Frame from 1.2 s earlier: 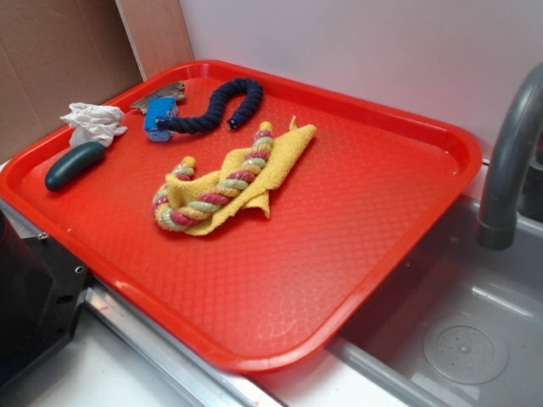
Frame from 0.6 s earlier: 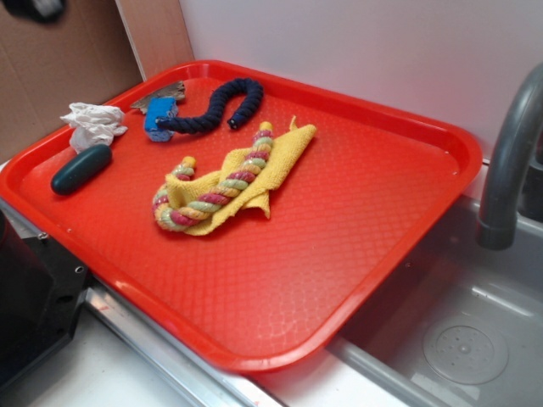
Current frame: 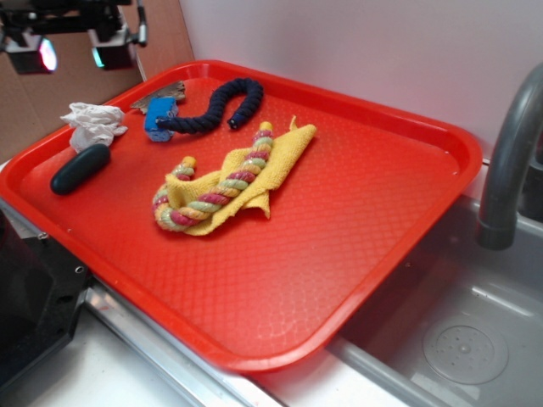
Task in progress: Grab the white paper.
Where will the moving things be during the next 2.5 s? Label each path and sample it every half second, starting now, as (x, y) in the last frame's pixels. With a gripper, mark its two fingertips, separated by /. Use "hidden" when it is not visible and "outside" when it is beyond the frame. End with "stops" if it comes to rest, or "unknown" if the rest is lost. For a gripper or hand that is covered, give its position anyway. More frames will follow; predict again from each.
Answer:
crumpled white paper: (94, 125) (94, 125) (86, 127) (88, 129) (70, 71) (93, 30)
dark green toy cucumber: (81, 169) (81, 169) (78, 167) (79, 174) (82, 184) (83, 191)
robot's right gripper: (53, 71)/(118, 69) (70, 101)/(129, 90) (61, 138)/(116, 128) (89, 143)/(118, 138) (67, 77)/(87, 78) (102, 36)/(118, 41)

